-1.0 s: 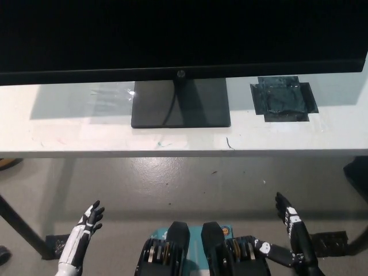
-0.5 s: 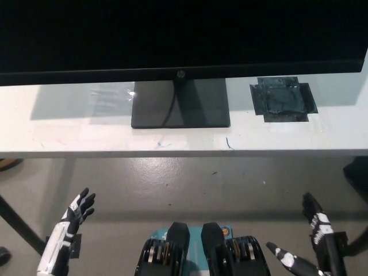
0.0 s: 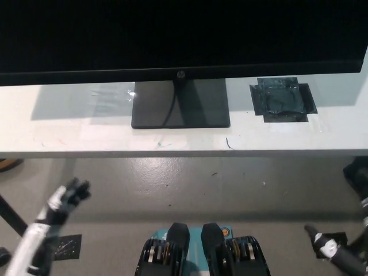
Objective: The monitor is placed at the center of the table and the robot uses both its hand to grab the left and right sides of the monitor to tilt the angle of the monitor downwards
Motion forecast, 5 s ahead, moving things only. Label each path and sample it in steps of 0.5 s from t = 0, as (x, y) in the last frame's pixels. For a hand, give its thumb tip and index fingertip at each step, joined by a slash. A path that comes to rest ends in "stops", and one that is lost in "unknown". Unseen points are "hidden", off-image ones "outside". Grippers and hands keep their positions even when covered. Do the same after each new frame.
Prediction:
right robot hand: (305, 227)/(358, 163) (341, 183)/(367, 135) outside outside (361, 91)/(367, 60) outside outside (350, 78)/(367, 49) (346, 70)/(367, 41) (356, 30)/(367, 13) (353, 41)/(367, 19)

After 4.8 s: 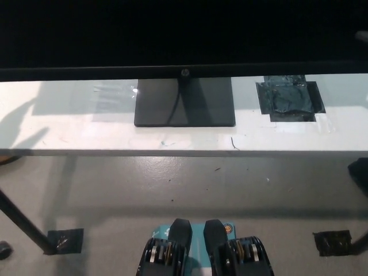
left robot hand: outside outside (9, 39)/(0, 20) (16, 41)/(3, 22) (31, 41)/(11, 24) (42, 42)/(16, 26) (46, 51)/(17, 34) (34, 64)/(10, 49) outside outside (81, 199)/(68, 181)
right robot hand: (356, 35)/(367, 15) (350, 49)/(367, 25) (348, 52)/(367, 27) (347, 50)/(367, 26) (341, 48)/(365, 25) (332, 49)/(358, 26) (329, 50)/(357, 27) (336, 56)/(363, 35) outside outside (311, 249)/(354, 170)

